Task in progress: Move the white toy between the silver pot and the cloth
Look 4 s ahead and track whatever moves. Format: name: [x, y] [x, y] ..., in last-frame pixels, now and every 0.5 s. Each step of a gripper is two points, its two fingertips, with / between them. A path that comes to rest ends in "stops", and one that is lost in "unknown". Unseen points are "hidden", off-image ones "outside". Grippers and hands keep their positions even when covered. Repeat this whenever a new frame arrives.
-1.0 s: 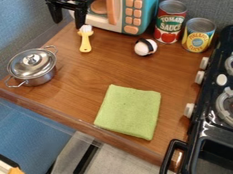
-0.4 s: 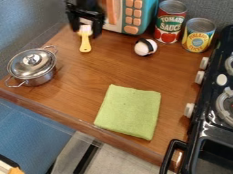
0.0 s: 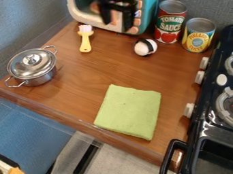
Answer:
white toy sushi with black band: [146, 47] [146, 47] [146, 47] [146, 47] [146, 45] [148, 36] [123, 24] [99, 44] [75, 64]
black robot gripper: [107, 24]/[127, 31] [130, 25]/[150, 33] [135, 35]/[154, 42] [136, 45]/[154, 53] [135, 52]/[151, 59] [137, 45]/[151, 50] [113, 34]/[126, 39] [88, 53]/[103, 60] [63, 72]/[79, 80]

